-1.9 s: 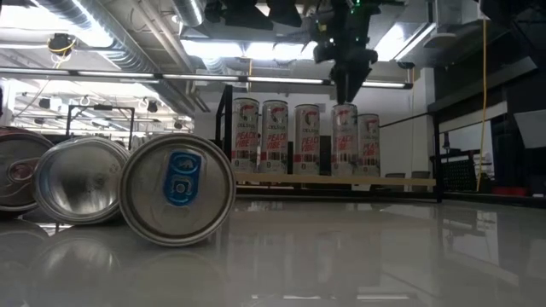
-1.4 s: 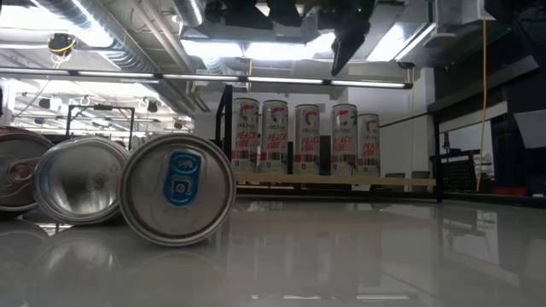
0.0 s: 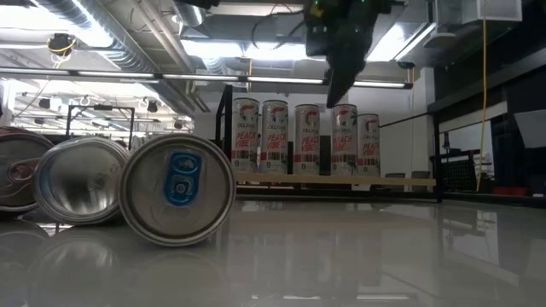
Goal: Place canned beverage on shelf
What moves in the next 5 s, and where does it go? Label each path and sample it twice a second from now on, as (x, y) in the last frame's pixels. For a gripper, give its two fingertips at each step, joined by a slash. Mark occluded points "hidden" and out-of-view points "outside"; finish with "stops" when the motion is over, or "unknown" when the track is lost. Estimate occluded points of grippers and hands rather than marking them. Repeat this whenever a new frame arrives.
robot's right gripper: (329, 105)/(328, 110) (335, 135)/(335, 135) (346, 144)/(347, 144) (349, 145)/(350, 145) (357, 146)/(359, 146) (349, 117)/(350, 118) (315, 82)/(317, 83) (318, 105)/(320, 105) (329, 112)/(331, 112) stops

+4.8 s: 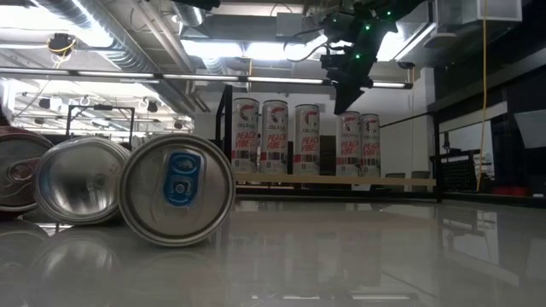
robot's left gripper: (213, 8)/(219, 5) (213, 8)/(219, 5) (213, 8)/(219, 5) (213, 8)/(219, 5) (219, 21)/(225, 18) (221, 25)/(226, 23) stops
robot's right gripper: (336, 115)/(338, 115) (327, 112)/(329, 113) (329, 113)/(331, 113) (330, 113)/(332, 114) (330, 113)/(332, 114) (329, 113)/(331, 113) (329, 113)/(332, 113) (331, 110)/(334, 111) (334, 98)/(337, 98) (342, 103)/(344, 104) (336, 107)/(338, 108)

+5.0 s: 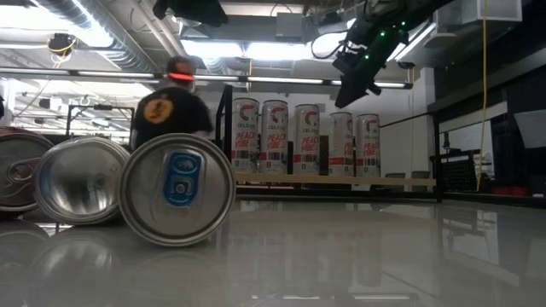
robot's right gripper: (336, 107)/(338, 108) (336, 116)/(339, 117) (341, 118)/(343, 119) (348, 110)/(351, 111) (335, 98)/(338, 100) (328, 96)/(330, 97) (328, 101)/(330, 101) (325, 110)/(327, 111) (318, 107)/(320, 108) (308, 111)/(311, 113) (304, 108)/(307, 110)

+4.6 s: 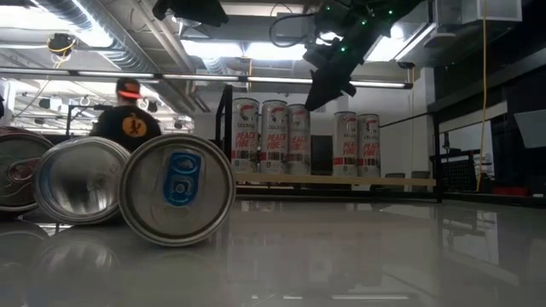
robot's right gripper: (305, 109)/(308, 110) (305, 108)/(307, 110) (303, 86)/(306, 87) (292, 100)/(295, 101) (282, 101)/(285, 102) (277, 97)/(280, 99) (308, 82)/(312, 81) (316, 111)/(319, 111) (309, 127)/(312, 126) (301, 124)/(304, 124) (306, 125)/(308, 125)

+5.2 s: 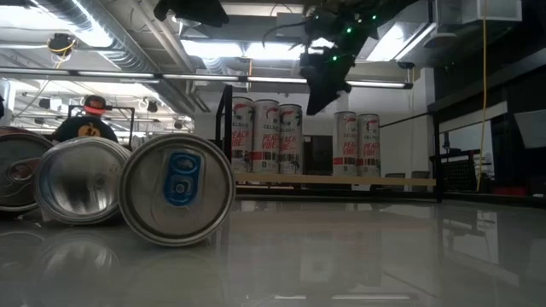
robot's left gripper: (222, 26)/(228, 23) (222, 26)/(228, 23) (222, 26)/(228, 23) (223, 26)/(228, 23) (223, 26)/(228, 23) (223, 26)/(228, 23) (222, 26)/(228, 23) (223, 26)/(228, 23) (223, 26)/(228, 23) (234, 18)/(238, 10) (220, 18)/(221, 6)
robot's right gripper: (308, 115)/(310, 115) (290, 82)/(292, 84) (291, 91)/(293, 93) (295, 103)/(297, 103) (297, 104)/(300, 104) (288, 105)/(290, 106) (294, 108)/(296, 109) (297, 99)/(300, 100) (307, 109)/(309, 109) (304, 80)/(306, 82) (291, 39)/(293, 42)

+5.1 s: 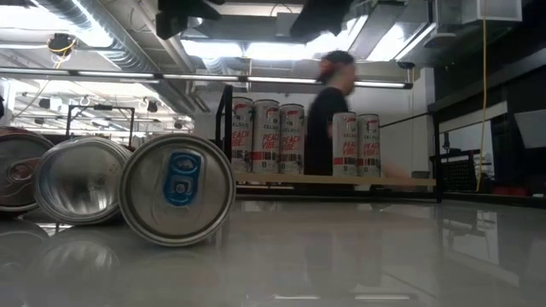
robot's left gripper: (220, 18)/(222, 6) (223, 31)/(227, 13) (218, 65)/(231, 41) (218, 68)/(233, 47) (186, 80)/(215, 45) (140, 81)/(181, 44) (126, 97)/(183, 63) (91, 146)/(162, 130) (89, 175)/(161, 168) (101, 180)/(156, 176) (113, 176)/(153, 173)
robot's right gripper: (290, 34)/(291, 38) (288, 25)/(289, 29) (289, 26)/(290, 30) (290, 27)/(291, 31) (309, 33)/(309, 37) (335, 32)/(334, 35) (335, 33)/(334, 36) (335, 33)/(334, 36) (334, 32)/(333, 36) stops

